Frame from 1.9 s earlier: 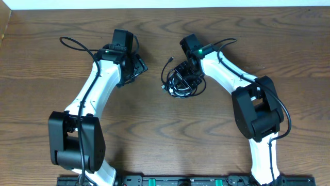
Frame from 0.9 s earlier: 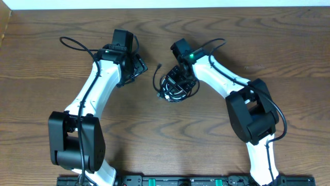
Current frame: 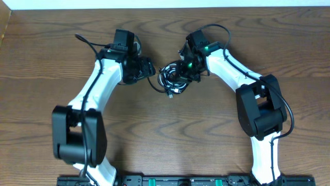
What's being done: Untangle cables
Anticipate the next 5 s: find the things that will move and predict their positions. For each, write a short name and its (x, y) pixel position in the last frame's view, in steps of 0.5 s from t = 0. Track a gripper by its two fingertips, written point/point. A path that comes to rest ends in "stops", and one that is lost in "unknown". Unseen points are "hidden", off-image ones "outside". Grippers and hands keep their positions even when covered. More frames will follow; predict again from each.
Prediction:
robot's left gripper: (140, 76)/(155, 71) (153, 83)/(166, 78) (155, 83)/(164, 79) (154, 84)/(162, 80) (157, 82)/(158, 82) (157, 82)/(158, 82) (157, 83)/(158, 82) (157, 82)/(158, 82) (157, 83)/(158, 82) (157, 82)/(158, 81) (152, 81)/(153, 81)
robot's right gripper: (173, 81)/(173, 81) (169, 81)/(169, 81) (167, 83)/(167, 83) (164, 83)/(164, 83) (164, 79)/(164, 79) (163, 82)/(168, 84) (163, 85)/(167, 87) (164, 84)/(167, 85) (166, 85)/(166, 85) (169, 77)/(169, 77) (175, 70)/(175, 70)

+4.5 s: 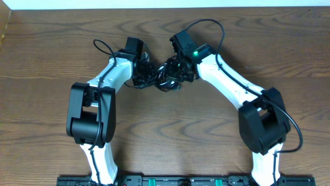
black cable: (168, 76) (163, 78) stops
robot's right gripper: (169, 77)/(169, 77) (175, 70)/(175, 70) (161, 76)/(167, 76) (163, 83)/(166, 83) (163, 82)/(166, 81) (165, 82)/(165, 82) (160, 73)/(160, 73) (165, 71)/(165, 71) (158, 83)/(165, 81) (163, 83)/(173, 80) (167, 81)/(173, 78)

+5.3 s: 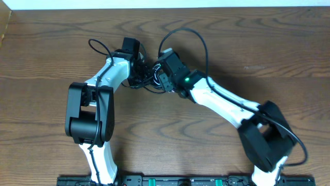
robot's right gripper: (162, 77)/(176, 71) (159, 76)/(181, 66) (165, 77)/(176, 72) (167, 81)/(173, 78) (170, 79)/(170, 79) (163, 78)/(163, 78) (163, 74)/(163, 74) (164, 79)/(172, 77) (165, 79)/(170, 78) (165, 77)/(165, 77) (165, 73)/(169, 72)

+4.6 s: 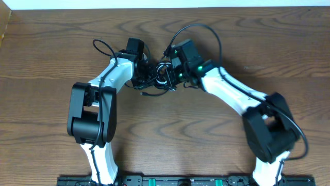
white cable: (164, 74) (164, 76) (164, 77) (164, 77) (167, 75) (168, 73) (168, 73) (167, 74) (167, 80) stops
robot's left gripper: (155, 83)/(156, 82) (155, 83)/(156, 83) (155, 83)/(156, 83) (155, 83)/(156, 83) (158, 84)/(159, 83) (158, 83)/(159, 82) (155, 83)/(156, 82) (152, 84)/(158, 81) (143, 83)/(154, 77) (154, 82)/(164, 79) (160, 85)/(170, 82)
robot's right gripper: (164, 73)/(164, 73) (164, 75)/(172, 72) (162, 86)/(171, 82) (166, 76)/(166, 76) (164, 75)/(164, 75) (169, 68)/(169, 68) (169, 67)/(171, 68) (177, 74)/(185, 75) (186, 73)/(196, 74) (192, 75)/(198, 77) (180, 75)/(191, 78)

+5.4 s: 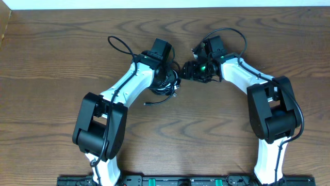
black cable: (166, 82) (164, 82) (164, 84) (164, 82) (165, 77) (166, 71) (165, 72) (164, 77) (162, 81) stops
white cable: (167, 81) (167, 81) (166, 82) (166, 81) (167, 76) (167, 71) (163, 70) (162, 72) (164, 76) stops
robot's left gripper: (162, 83)/(171, 79) (163, 85)/(170, 81) (167, 85)/(167, 85) (169, 82)/(169, 81) (164, 74)/(165, 73) (163, 63)/(163, 62) (146, 52)/(147, 52) (123, 59)/(123, 59) (129, 70)/(130, 69) (118, 74)/(119, 73) (117, 82)/(118, 82)
robot's right gripper: (179, 75)/(189, 78) (173, 76)/(183, 76) (176, 75)/(184, 76) (178, 76)/(179, 76) (179, 76)/(179, 76) (179, 76)/(179, 76) (176, 76)/(176, 76) (181, 75)/(181, 75) (182, 79)/(188, 78) (167, 71)/(177, 71) (147, 79)/(158, 81)

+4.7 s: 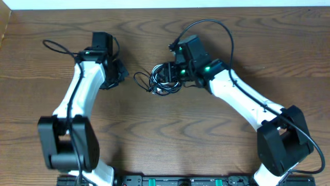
black cable: (162, 81) (162, 81) (163, 80) (160, 75) (147, 59) (162, 63) (167, 64) (167, 66) (167, 64) (165, 64) (156, 64)
white cable: (164, 76) (164, 76) (166, 75) (160, 70) (144, 55) (157, 64) (156, 66) (156, 64) (156, 65) (155, 66) (154, 69)
robot's left gripper: (119, 80)/(120, 80) (113, 82)/(114, 82) (113, 82)/(113, 82) (113, 82)/(113, 82) (114, 82)/(116, 81) (131, 77)/(136, 74) (147, 75)/(152, 75) (142, 67)/(145, 65) (148, 70)/(153, 56) (159, 63)/(161, 60) (151, 73)/(152, 73)
robot's right gripper: (156, 74)/(166, 73) (144, 84)/(157, 88) (141, 85)/(150, 91) (148, 83)/(148, 83) (144, 66)/(144, 66) (159, 67)/(159, 67) (163, 68)/(163, 68) (164, 72)/(164, 72) (164, 70)/(164, 70) stops

